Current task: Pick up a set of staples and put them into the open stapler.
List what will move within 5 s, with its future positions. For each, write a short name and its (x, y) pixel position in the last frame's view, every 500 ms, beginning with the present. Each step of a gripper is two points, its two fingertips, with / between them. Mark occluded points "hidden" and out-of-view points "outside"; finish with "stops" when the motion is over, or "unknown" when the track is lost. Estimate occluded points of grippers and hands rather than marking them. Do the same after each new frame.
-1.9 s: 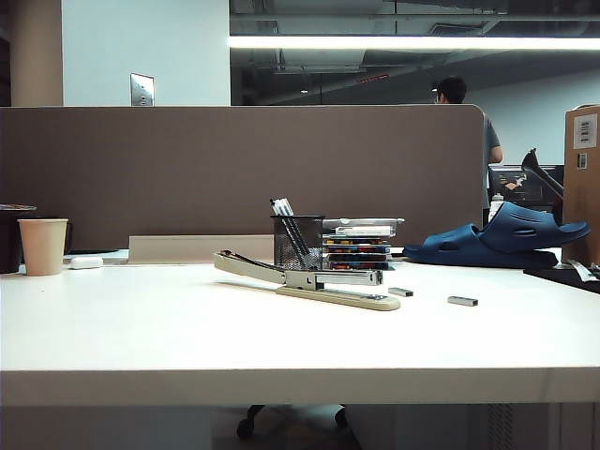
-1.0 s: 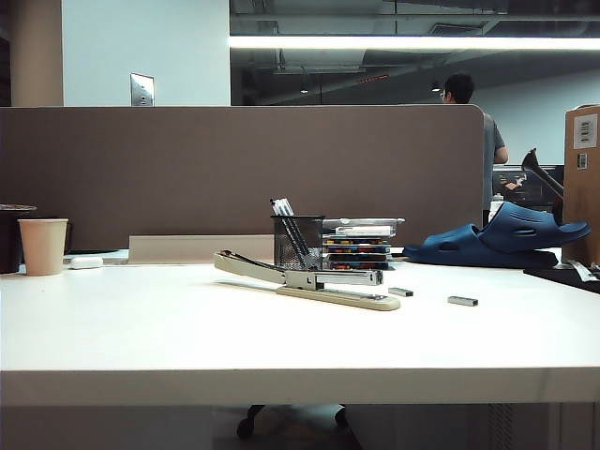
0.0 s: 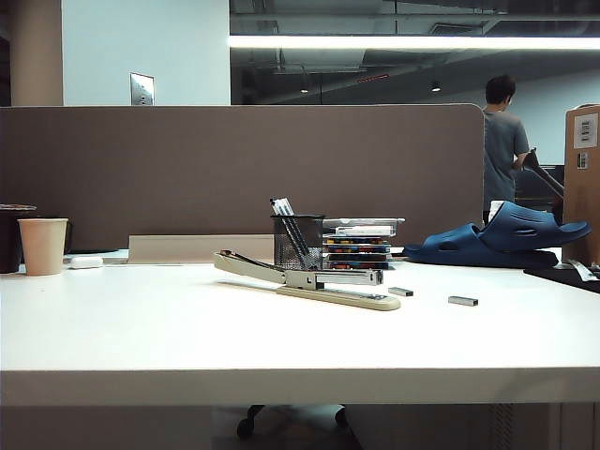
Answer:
robot's left gripper: outside outside outside outside (22, 50)/(22, 50) (23, 58)/(23, 58) (22, 61)/(22, 61) (19, 71)/(19, 71) stops
robot's right gripper: outside outside outside outside (540, 117)/(555, 122) (484, 217)/(500, 222) (453, 256)/(475, 258) (453, 291)/(472, 292) (453, 292)/(472, 291) (456, 296)/(473, 296) (453, 304)/(469, 301)

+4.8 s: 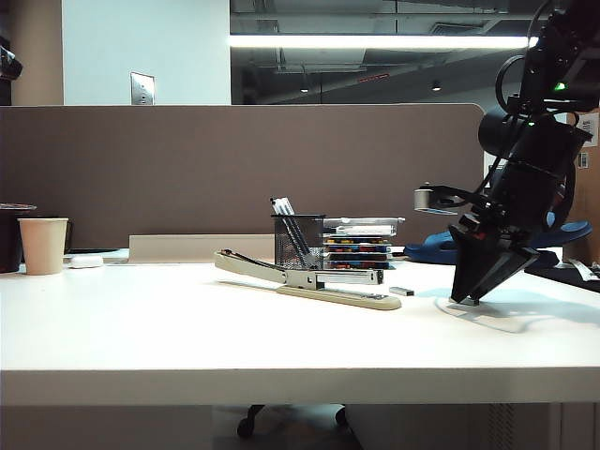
silver staple strip: (463, 301) (463, 301) (463, 301) (463, 301) (463, 298) (462, 283) (421, 236) (362, 217) (347, 249) (344, 258) (346, 267)
robot's left gripper: (19, 71)/(19, 71) (19, 71)/(19, 71) (19, 71)/(19, 71) (19, 71)/(19, 71) (19, 71)/(19, 71) (19, 69)/(19, 69) (26, 50)/(26, 50) (27, 47)/(27, 47) (26, 59)/(26, 59) (26, 59)/(26, 59) (38, 86)/(38, 86)
robot's right gripper: (455, 301)/(472, 300) (451, 305)/(466, 302) (459, 308)/(473, 304) (466, 307)/(473, 306) (467, 307)/(472, 306) (468, 289)/(473, 288) (420, 230)/(424, 230) (353, 214)/(358, 215) (343, 253)/(348, 254) (341, 256)/(346, 257) (341, 267)/(347, 267)

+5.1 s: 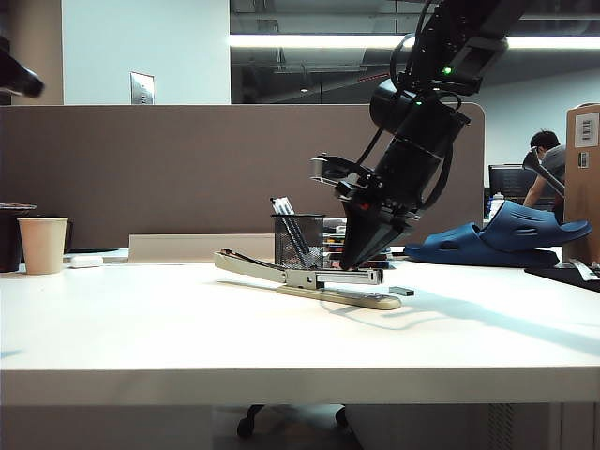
robot's left gripper: (44, 91)/(44, 91) (84, 115)/(84, 115) (84, 113)/(84, 113) (83, 114)/(83, 114) (81, 116)/(81, 116) (81, 116)/(81, 116) (85, 106)/(85, 106) (87, 99)/(87, 99) (76, 83)/(76, 83) (21, 63)/(21, 63) (37, 19)/(37, 19)
robot's right gripper: (341, 267)/(347, 268) (340, 273)/(346, 273) (341, 273)/(347, 274) (343, 278)/(354, 280) (337, 255)/(348, 258) (328, 226)/(348, 233) (354, 197)/(355, 198) (403, 111)/(404, 112) (470, 8)/(471, 8) outside outside

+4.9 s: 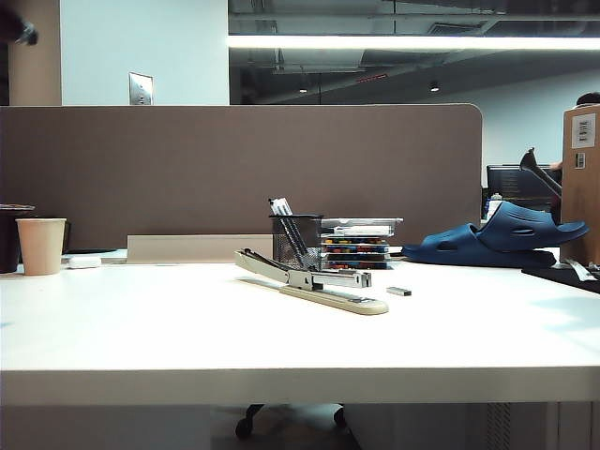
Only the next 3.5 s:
robot's left gripper: (34, 35)/(34, 35) outside outside outside outside outside outside outside

